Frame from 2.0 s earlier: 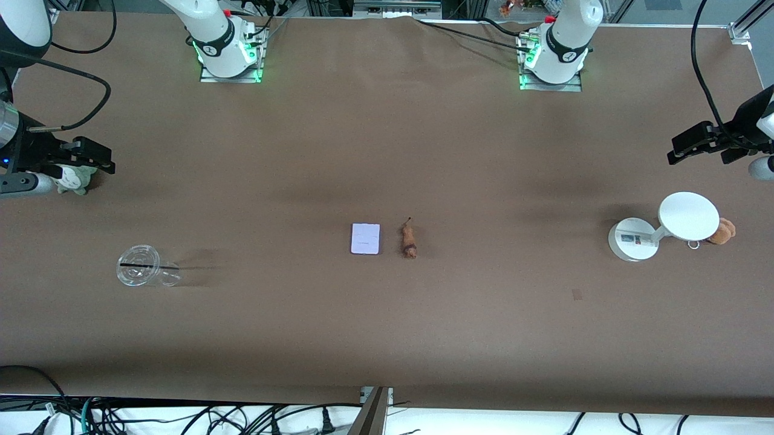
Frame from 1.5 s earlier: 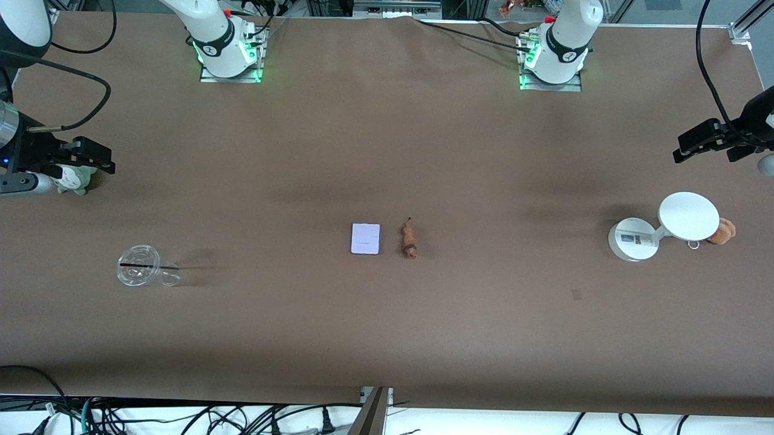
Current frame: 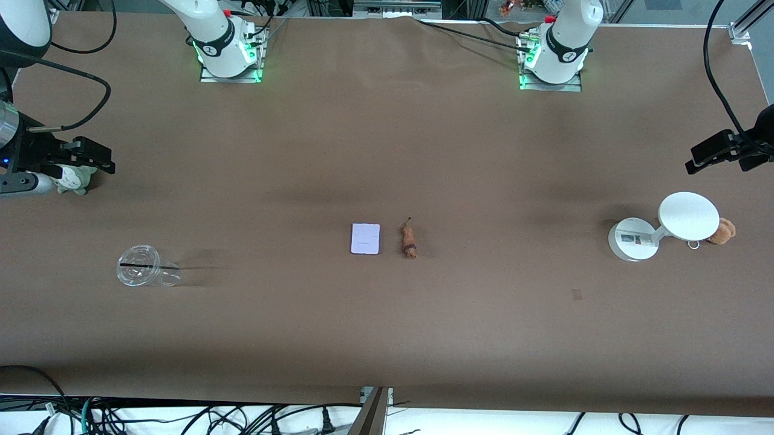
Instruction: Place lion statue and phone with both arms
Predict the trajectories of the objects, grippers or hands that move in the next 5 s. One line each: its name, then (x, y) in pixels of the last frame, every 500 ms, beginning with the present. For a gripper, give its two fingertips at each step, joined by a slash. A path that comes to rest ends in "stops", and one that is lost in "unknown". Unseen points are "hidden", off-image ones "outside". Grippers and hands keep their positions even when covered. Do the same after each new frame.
robot's left gripper: (689, 169)/(739, 166) (695, 175)/(745, 172) (697, 175)/(748, 171) (694, 177)/(745, 173) (693, 178)/(743, 174) (693, 178)/(743, 175) (649, 187)/(696, 187) (540, 220)/(582, 218) (453, 239)/(490, 235) (400, 239)/(432, 232) (398, 244)/(428, 235)
robot's right gripper: (64, 174)/(111, 169) (64, 174)/(111, 169) (64, 174)/(111, 169) (64, 174)/(111, 170) (63, 174)/(111, 170) (63, 174)/(110, 170) (63, 174)/(111, 170) (63, 174)/(111, 170) (64, 176)/(110, 173) (84, 185)/(128, 181) (86, 186)/(130, 181)

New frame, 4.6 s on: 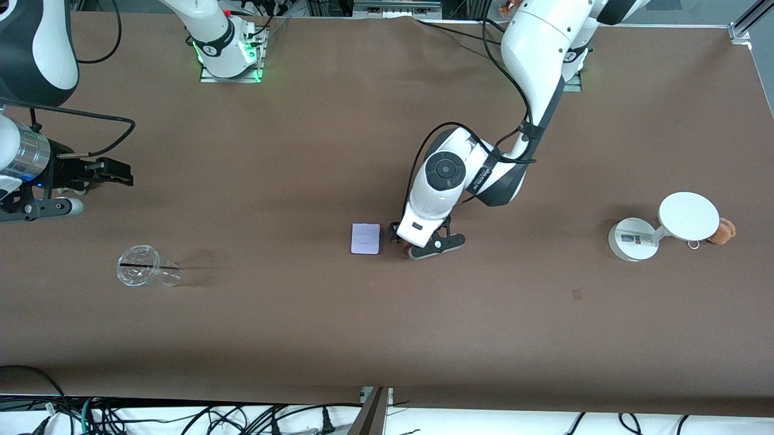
lavender folded phone: (365, 238) (365, 238) (365, 238) (365, 238) (365, 238) (365, 238) (365, 238) (365, 238) (362, 242) (332, 260) (269, 281)
robot's left gripper: (397, 239)/(429, 231) (397, 245)/(427, 236) (397, 247)/(423, 240) (402, 246)/(414, 243) (435, 266)/(447, 264) (518, 253)/(532, 254) (558, 249)/(571, 252) (560, 255)/(573, 257) (570, 264)/(583, 267) (570, 270)/(587, 273) (561, 271)/(595, 279)
robot's right gripper: (85, 186)/(129, 181) (89, 187)/(132, 182) (130, 196)/(173, 191) (210, 222)/(250, 220) (260, 234)/(294, 232) (322, 233)/(355, 232) (342, 233)/(374, 232) (351, 240)/(382, 239) (352, 244)/(379, 243) (321, 262)/(348, 261) (253, 281)/(282, 280)

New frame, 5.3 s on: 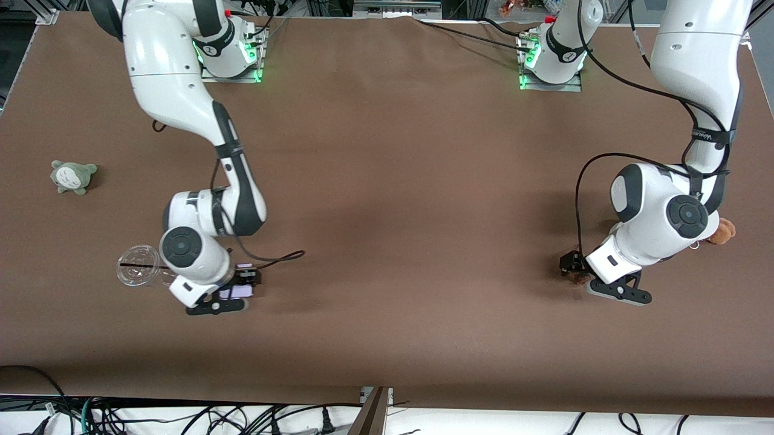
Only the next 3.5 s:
lavender folded phone: (238, 286) (217, 281) (214, 278) stops
robot's left gripper: (564, 273)/(599, 282) (607, 253)/(648, 262) (665, 212)/(714, 220) (701, 143)/(758, 153) (682, 155)/(735, 165) (680, 161)/(733, 171) stops
robot's right gripper: (222, 286)/(251, 283) (201, 286)/(230, 282) (196, 283)/(225, 278) (186, 296)/(222, 289) (148, 257)/(189, 249) (100, 199)/(148, 190) (50, 154)/(101, 148) (63, 156)/(112, 148)

